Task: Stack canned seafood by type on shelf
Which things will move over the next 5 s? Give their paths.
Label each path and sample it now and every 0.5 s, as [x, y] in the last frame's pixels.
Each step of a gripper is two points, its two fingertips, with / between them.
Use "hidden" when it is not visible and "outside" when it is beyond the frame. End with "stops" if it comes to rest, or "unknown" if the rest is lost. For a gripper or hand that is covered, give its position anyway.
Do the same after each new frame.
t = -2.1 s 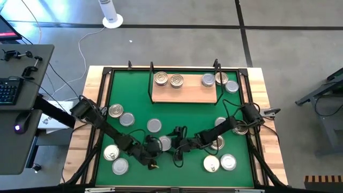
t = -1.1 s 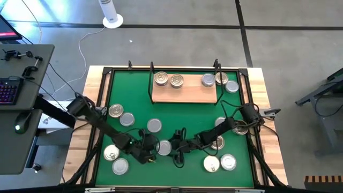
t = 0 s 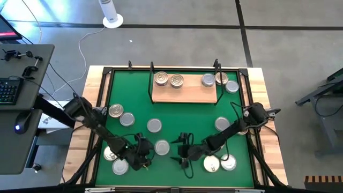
silver can: [162, 147] [169, 147] [171, 146] [171, 145] [171, 144] [170, 143] [169, 141] [169, 142] stops
robot's left gripper: [155, 148]/[155, 148] [163, 147]/[163, 147] [164, 149]/[164, 149] [166, 149]/[166, 149] [168, 146]/[168, 146] [168, 146]/[168, 146] [166, 149]/[166, 149] [158, 143]/[158, 143] [163, 141]/[163, 141] [166, 139]/[166, 139] [156, 141]/[156, 141]
robot's right gripper: [170, 157]/[169, 143] [169, 152]/[168, 139] [180, 155]/[180, 142] [176, 154]/[174, 141] [175, 152]/[173, 139] [174, 151]/[172, 140] [177, 150]/[177, 140] [178, 147]/[178, 134] [172, 150]/[171, 137] stops

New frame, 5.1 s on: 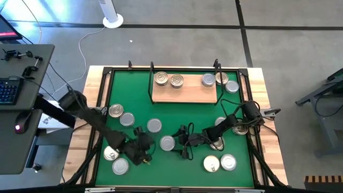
silver can: [167, 143] [169, 145] [170, 145] [171, 145] [171, 144] [172, 144] [173, 144] [175, 143] [176, 143] [175, 146] [173, 140]
robot's left gripper: [155, 142]/[155, 142] [164, 144]/[164, 144] [165, 143]/[165, 143] [166, 143]/[166, 143] [166, 142]/[166, 142] [166, 141]/[166, 141] [168, 138]/[168, 138] [162, 141]/[162, 141] [168, 141]/[168, 141] [171, 141]/[171, 141] [165, 135]/[165, 135]
robot's right gripper: [171, 150]/[170, 137] [171, 151]/[170, 138] [171, 151]/[171, 138] [172, 152]/[171, 138] [171, 152]/[170, 138] [173, 152]/[171, 138] [173, 152]/[173, 138] [175, 150]/[178, 137] [178, 152]/[180, 139] [176, 154]/[177, 140] [177, 147]/[180, 137]

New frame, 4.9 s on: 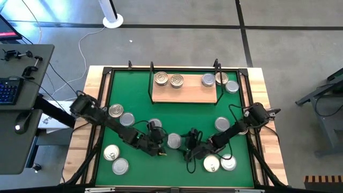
silver can: [174, 140] [171, 140] [169, 140] [169, 141] [172, 141] [172, 141] [172, 139] [172, 137] [173, 136] [181, 128] [190, 103]
robot's left gripper: [167, 136]/[167, 136] [164, 138]/[164, 138] [164, 138]/[164, 138] [163, 140]/[163, 140] [171, 141]/[171, 141] [173, 142]/[173, 142] [174, 140]/[174, 140] [175, 142]/[175, 142] [168, 145]/[168, 145] [161, 138]/[161, 138] [182, 115]/[182, 115]
robot's right gripper: [176, 148]/[179, 136] [178, 148]/[181, 137] [178, 149]/[179, 137] [175, 148]/[176, 135] [173, 148]/[174, 135] [173, 146]/[173, 133] [171, 143]/[173, 130] [172, 145]/[171, 131] [173, 142]/[174, 129] [181, 136]/[186, 123] [188, 106]/[197, 97]

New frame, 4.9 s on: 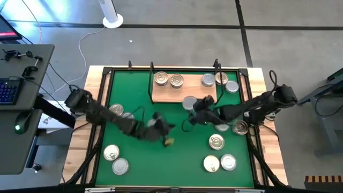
silver can: [190, 103] [191, 101] [192, 98] [193, 96] [192, 94] [193, 95] [194, 95] [193, 93] [194, 85] [195, 82] [196, 81]
robot's left gripper: [177, 124]/[177, 124] [188, 97]/[188, 97] [193, 97]/[193, 97] [191, 95]/[191, 95] [194, 95]/[194, 95] [186, 97]/[186, 97] [157, 120]/[157, 120] [146, 126]/[146, 126] stops
robot's right gripper: [186, 109]/[195, 99] [191, 103]/[199, 93] [191, 103]/[199, 93] [193, 103]/[200, 93] [198, 102]/[205, 91] [195, 105]/[200, 94] [191, 94]/[191, 92] [191, 94]/[191, 94] [193, 84]/[193, 84] [194, 79]/[194, 79] [193, 81]/[193, 81]

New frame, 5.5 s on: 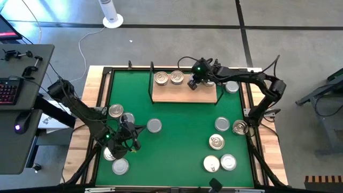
robot's right gripper: [192, 77]/[192, 77] [180, 77]/[180, 77] [179, 79]/[179, 79] [178, 81]/[178, 81] [193, 135]/[193, 135] [186, 150]/[186, 149] [163, 141]/[164, 130] [163, 135]/[165, 125] [159, 135]/[162, 124] [158, 132]/[161, 121] [163, 138]/[165, 127]

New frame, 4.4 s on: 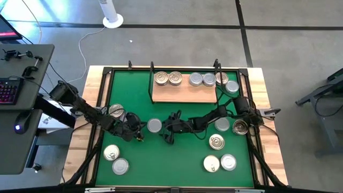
silver can: [154, 125] [155, 124] [155, 124] [158, 126] [158, 132] [157, 136] [155, 139] [154, 139] [155, 139] [158, 136] [159, 135]
robot's left gripper: [148, 124]/[148, 124] [148, 124]/[148, 124] [148, 127]/[148, 127] [153, 124]/[153, 124] [159, 126]/[159, 126] [156, 132]/[156, 132] [148, 135]/[148, 135] [144, 142]/[144, 142] [151, 143]/[151, 143] [153, 141]/[153, 141] [155, 139]/[155, 139]
robot's right gripper: [159, 134]/[161, 122] [161, 135]/[163, 123] [166, 139]/[168, 127] [160, 131]/[162, 120] [161, 137]/[161, 126] [163, 142]/[164, 129] [164, 141]/[164, 129] [160, 144]/[159, 132] stops

